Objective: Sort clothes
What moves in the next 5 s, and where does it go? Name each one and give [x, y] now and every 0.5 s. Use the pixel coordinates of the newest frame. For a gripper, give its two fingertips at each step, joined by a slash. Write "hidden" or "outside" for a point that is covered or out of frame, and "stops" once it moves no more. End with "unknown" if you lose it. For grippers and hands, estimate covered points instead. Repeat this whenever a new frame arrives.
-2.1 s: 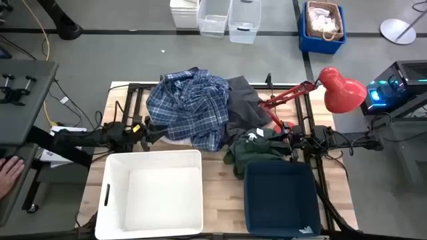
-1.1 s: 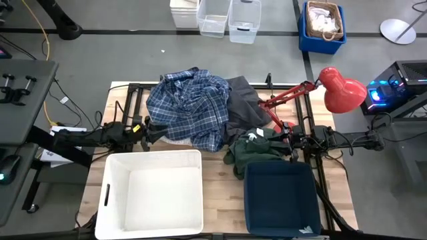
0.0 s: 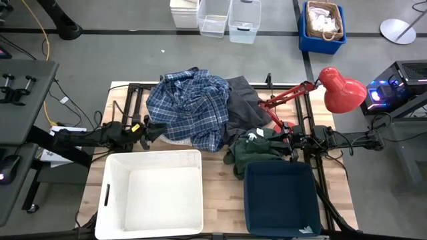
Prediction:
blue plaid shirt: [190, 109] [190, 109] [190, 109] [190, 109] [191, 109] [141, 100] [91, 161] [155, 195] stops
left gripper: [167, 125]/[166, 130] [170, 94]/[171, 103] [196, 108]/[187, 113] [193, 111]/[187, 114] [191, 113]/[188, 115] [100, 81]/[99, 85] [59, 118]/[56, 121] [145, 203]/[141, 204] [151, 196]/[136, 199] [155, 167]/[144, 171] [163, 147]/[157, 150]

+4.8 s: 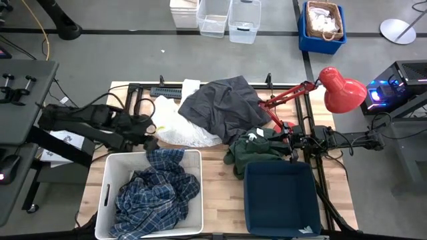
left gripper: [158, 147]/[153, 149] [168, 148]/[163, 151] [168, 146]/[164, 149] [165, 140]/[163, 143] [158, 158]/[153, 160] [165, 167]/[158, 169] [170, 168]/[162, 170] [173, 168]/[162, 169] [175, 170]/[163, 171] stops

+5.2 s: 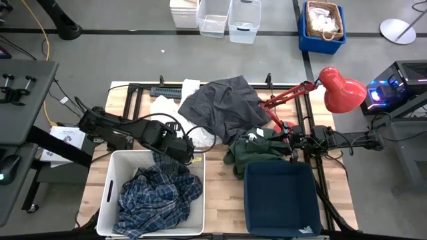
dark gray shorts: [225, 109] [225, 109] [225, 109] [225, 109] [225, 109] [225, 109] [225, 109] [228, 109] [225, 103] [179, 110] [158, 122]
left gripper: [175, 169]/[167, 168] [169, 172]/[166, 173] [167, 185]/[160, 187] [167, 203]/[155, 207] [182, 172]/[169, 177] [217, 118]/[206, 127] [227, 108]/[218, 119] [226, 113]/[222, 117] [215, 101]/[213, 103] [153, 94]/[151, 97] [125, 101]/[122, 105]

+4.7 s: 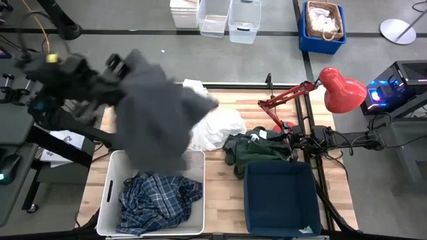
dark gray shorts: [157, 114] [159, 128] [161, 142] [162, 155] [162, 169] [162, 182] [162, 193] [162, 193] [162, 193] [157, 195] [157, 190]
left gripper: [124, 92]/[122, 96] [125, 108]/[123, 111] [126, 123]/[123, 127] [127, 139]/[124, 142] [136, 163]/[133, 165] [146, 187]/[143, 189] [153, 206]/[149, 207] [150, 205]/[145, 207] [147, 205]/[141, 207] [133, 208]/[119, 215] [140, 205]/[132, 209]

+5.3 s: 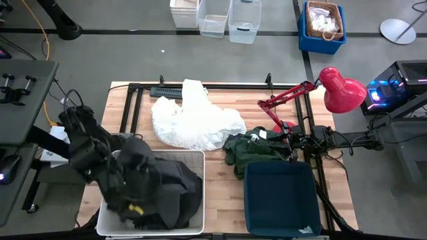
dark gray shorts: [157, 187] [143, 189] [161, 167] [164, 146] [163, 159] [163, 161] [163, 161] [163, 162] [159, 173] [156, 186] [155, 197]
left gripper: [144, 203]/[140, 205] [120, 170]/[117, 173] [147, 127]/[144, 131] [133, 113]/[127, 159] [147, 123]/[133, 181] [166, 125]/[154, 159] [185, 120]/[176, 127] [197, 121]/[187, 127] [179, 151]/[170, 153] [165, 188]/[158, 189] [164, 228]/[159, 229]

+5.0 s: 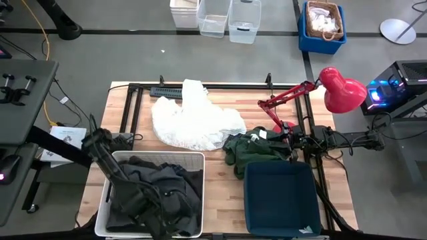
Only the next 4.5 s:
dark green garment: [255, 151] [255, 151] [255, 151] [255, 151] [256, 151] [222, 163] [178, 179] [157, 193] [164, 201] [164, 202]
left gripper: [164, 228]/[159, 229] [185, 203]/[171, 207] [202, 161]/[189, 165] [238, 142]/[226, 148] [242, 146]/[237, 148] [209, 156]/[206, 159] [170, 167]/[166, 170] [150, 184]/[143, 189] [152, 205]/[137, 213] [147, 215]/[130, 223]

